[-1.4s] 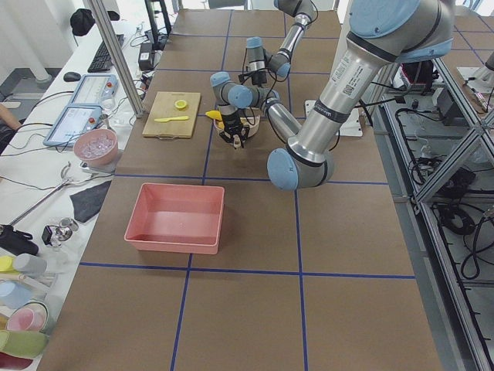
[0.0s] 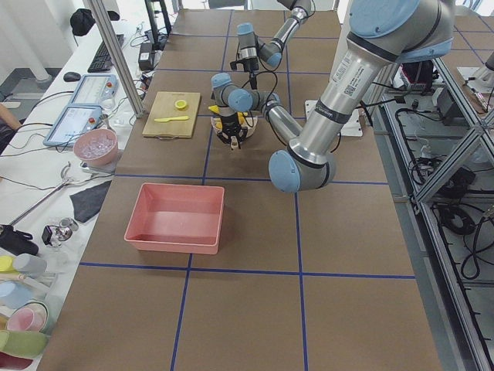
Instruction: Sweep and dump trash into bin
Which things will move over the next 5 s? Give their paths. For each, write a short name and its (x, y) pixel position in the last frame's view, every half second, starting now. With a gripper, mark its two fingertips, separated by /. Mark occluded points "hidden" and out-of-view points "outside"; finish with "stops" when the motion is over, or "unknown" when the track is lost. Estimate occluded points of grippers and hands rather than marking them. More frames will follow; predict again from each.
hand brush with black bristles: (241, 94) (240, 94) (239, 94) (238, 94) (237, 94) (238, 96) (241, 101) (243, 105) stops
robot's right gripper: (256, 98)/(256, 98) (256, 98)/(256, 98) (255, 99)/(255, 99) (252, 96)/(253, 96) (251, 97)/(253, 97) (251, 99)/(253, 99) (257, 106)/(259, 105) (259, 109)/(261, 108) (262, 112)/(263, 112) (264, 116)/(264, 115) (263, 116)/(264, 116)

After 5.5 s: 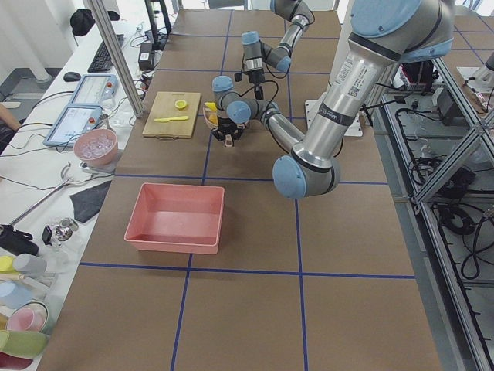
beige dustpan: (226, 121) (223, 118) (216, 115) (209, 112) (200, 112) (189, 126) (178, 139) (174, 159) (178, 185) (182, 212) (179, 220)
hand brush with black bristles: (245, 104) (242, 94) (233, 77) (223, 60) (215, 45) (214, 39) (214, 33) (215, 30) (217, 29) (219, 29) (225, 29)
yellow corn cob: (219, 109) (219, 106) (210, 103) (202, 99) (192, 99) (181, 111) (170, 123) (166, 142) (171, 169) (177, 196) (176, 205)
brown potato: (214, 118) (212, 115) (205, 113) (197, 111) (189, 111) (178, 125) (167, 139) (161, 159) (162, 188) (163, 216) hidden
robot's left gripper: (226, 145)/(232, 145) (224, 142)/(230, 142) (220, 137)/(226, 136) (215, 134)/(221, 133) (209, 139)/(216, 137) (194, 143)/(202, 141) (186, 166)/(194, 164) (188, 201)/(197, 199) (191, 240)/(201, 238) (193, 269)/(204, 267) (178, 271)/(189, 268)
robot's right gripper: (261, 111)/(262, 110) (257, 98)/(258, 97) (250, 86)/(251, 85) (240, 66)/(241, 65) (237, 48)/(238, 48) (243, 41)/(245, 41) (240, 37)/(242, 37) (237, 39)/(237, 39) (236, 40)/(235, 39) (239, 36)/(238, 35) (254, 26)/(253, 24)

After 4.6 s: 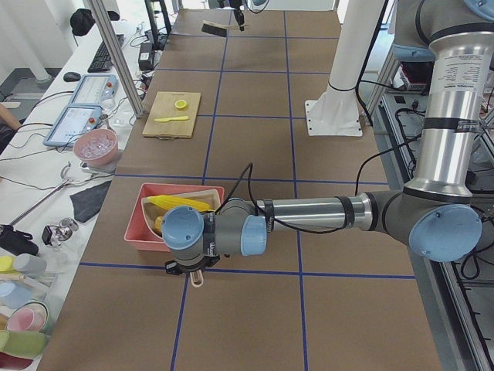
beige dustpan: (183, 220) (177, 220) (172, 220) (168, 220) (172, 219) (178, 219) (184, 219) (186, 220) (183, 224) (180, 227) (146, 234)
hand brush with black bristles: (219, 29) (227, 29) (236, 30) (242, 31) (241, 32) (241, 35) (240, 38) stops
yellow corn cob: (178, 203) (176, 206) (173, 209) (172, 210) (175, 207) (182, 205) (189, 203) (193, 202) (194, 204) stops
yellow ginger root: hidden hidden hidden (174, 222) (174, 218) (174, 212) (173, 205) (173, 202) (172, 205) (171, 208) (172, 210)
robot's left gripper: (191, 272)/(201, 269) (175, 270)/(185, 266) (172, 266)/(182, 263) (164, 265)/(174, 262) (165, 260)/(174, 257) (163, 256)/(173, 254) (163, 244)/(172, 242) (166, 245)/(175, 243) (167, 250)/(177, 247) (162, 255)/(173, 251) (164, 256)/(175, 250)
robot's right gripper: (243, 33)/(242, 32) (256, 25)/(256, 23) (260, 26)/(260, 23) (264, 27)/(264, 25) (261, 29)/(261, 27) (259, 33)/(259, 31) (260, 36)/(260, 34) (258, 38)/(258, 36) (256, 39)/(255, 32) (247, 35)/(246, 27) (233, 25)/(232, 17)

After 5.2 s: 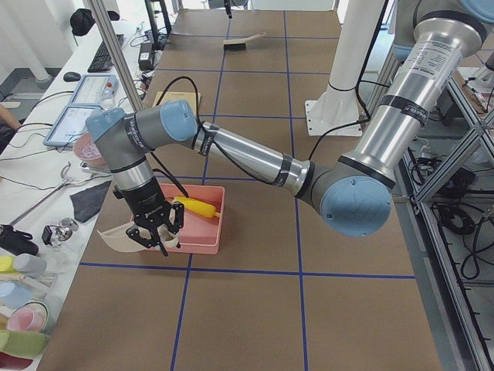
beige dustpan: (134, 237) (135, 210) (136, 184) (144, 160) (171, 142) (192, 137) (211, 133) (228, 132) (244, 131) (256, 131) (252, 134)
robot's left gripper: (167, 255)/(178, 248) (171, 234)/(180, 226) (174, 209)/(181, 201) (188, 179)/(195, 173) (213, 160)/(218, 154) (232, 152)/(237, 146) (243, 153)/(248, 148) (253, 153)/(259, 149) (262, 153)/(269, 151) (264, 157)/(271, 156) (257, 158)/(263, 157)
robot's right gripper: (232, 20)/(232, 13) (240, 10)/(240, 2) stops

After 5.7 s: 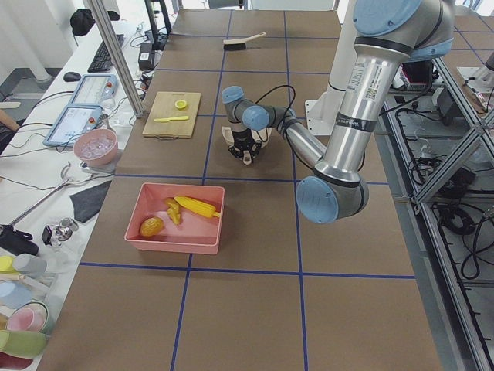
beige dustpan: (246, 139) (244, 142) (241, 145) stops
robot's left gripper: (246, 163)/(253, 162) (242, 167)/(248, 166) (236, 166)/(246, 165) (227, 163)/(247, 160) (217, 158)/(238, 154) (194, 170)/(215, 158) (179, 198)/(195, 177) (188, 268)/(197, 239) (209, 302)/(215, 270) (210, 302)/(212, 271) (206, 288)/(208, 259)

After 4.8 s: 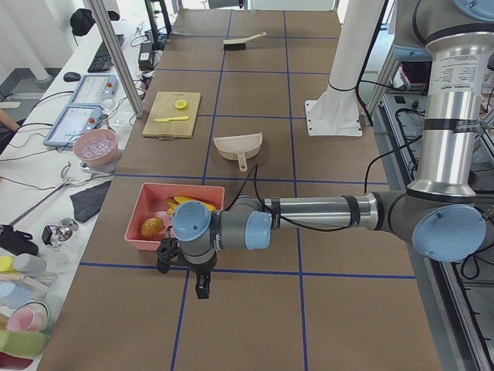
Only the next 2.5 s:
robot's left gripper: (207, 293)/(209, 263) (208, 286)/(210, 258) (209, 282)/(211, 254) (213, 284)/(214, 255) (216, 284)/(216, 255) (218, 280)/(218, 251)

